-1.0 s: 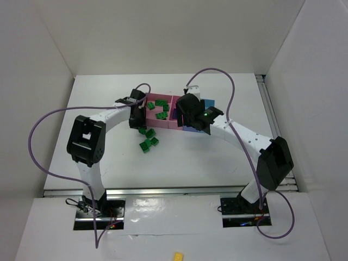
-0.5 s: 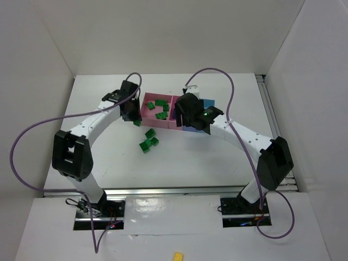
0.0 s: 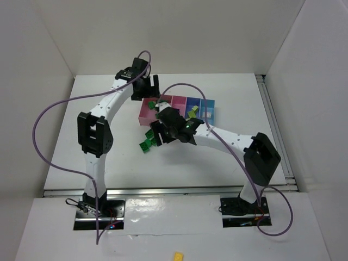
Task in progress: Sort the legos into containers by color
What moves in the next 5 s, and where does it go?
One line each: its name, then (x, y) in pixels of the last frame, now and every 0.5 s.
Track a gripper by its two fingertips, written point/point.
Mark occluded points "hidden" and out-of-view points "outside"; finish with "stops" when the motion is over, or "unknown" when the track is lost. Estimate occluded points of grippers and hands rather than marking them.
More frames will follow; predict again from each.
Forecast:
green lego brick: (154, 141) hidden hidden hidden hidden (150, 114) (150, 114) (150, 114) (150, 114) (150, 114) hidden
green lego brick: (148, 143) (148, 143) (148, 143) (148, 143) (147, 143) (152, 138) (153, 137) hidden (153, 137) stops
green lego brick: (144, 147) (144, 147) (144, 147) (144, 147) (145, 147) (150, 147) (152, 147) (152, 147) hidden (159, 103) (162, 104)
robot's left gripper: (142, 99)/(158, 97) (115, 114)/(132, 109) (120, 156)/(135, 151) (129, 157)/(144, 152) (139, 149)/(150, 145) (141, 142)/(141, 142) (131, 115)/(140, 111) (109, 124)/(124, 116) (121, 137)/(136, 130) (137, 144)/(152, 140) (147, 138)/(158, 136)
robot's right gripper: (156, 140)/(168, 135) (155, 149)/(165, 142) (154, 144)/(158, 141) (157, 130)/(162, 127) (158, 107)/(171, 103) (169, 117)/(183, 114) (151, 135)/(166, 129) (148, 152)/(158, 147) (157, 131)/(163, 129) (156, 106)/(171, 103) (179, 104)/(196, 103)

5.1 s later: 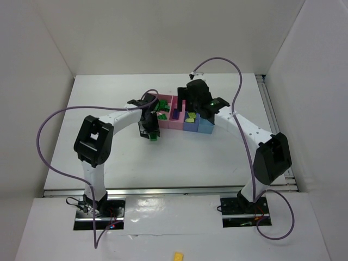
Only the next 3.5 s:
green lego brick: (152, 131) (152, 131) (152, 131) (152, 131) hidden hidden hidden (156, 112)
green lego brick: (153, 137) (149, 129) (153, 112) hidden hidden hidden hidden (154, 107)
robot's left gripper: (149, 138)/(157, 136) (148, 135)/(151, 135) (144, 100)/(155, 96) (123, 107)/(138, 101) (114, 110)/(129, 103) (113, 112)/(128, 105) (106, 117)/(122, 108) (106, 122)/(122, 113)
robot's right gripper: (180, 105)/(196, 104) (181, 109)/(198, 109) (172, 116)/(188, 113) (153, 137)/(168, 134) (144, 135)/(159, 133) (147, 134)/(156, 132) (145, 103)/(161, 102) (167, 100)/(185, 100)

